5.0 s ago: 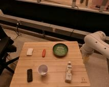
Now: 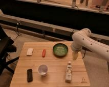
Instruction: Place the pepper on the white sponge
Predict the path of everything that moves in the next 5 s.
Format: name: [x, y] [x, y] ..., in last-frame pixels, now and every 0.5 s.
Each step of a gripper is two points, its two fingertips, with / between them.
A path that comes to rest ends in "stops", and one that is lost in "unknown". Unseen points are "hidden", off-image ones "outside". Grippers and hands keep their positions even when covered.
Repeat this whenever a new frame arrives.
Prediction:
robot's right gripper: [74, 59]/[72, 48] [72, 59]/[68, 48] [68, 58]/[64, 47] [66, 58]/[61, 47] [64, 57]/[58, 47] [61, 57]/[54, 47] [59, 57]/[52, 47] [56, 57]/[49, 47] [54, 57]/[47, 48] [54, 57]/[46, 48] [53, 57]/[45, 49]

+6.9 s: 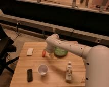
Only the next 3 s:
robot's right gripper: [51, 59]/[44, 51] [50, 58]/[43, 51] [49, 56]/[41, 50] [48, 56]/[40, 51] [48, 57]/[40, 52] [47, 57]/[42, 53] [45, 55]/[44, 54]

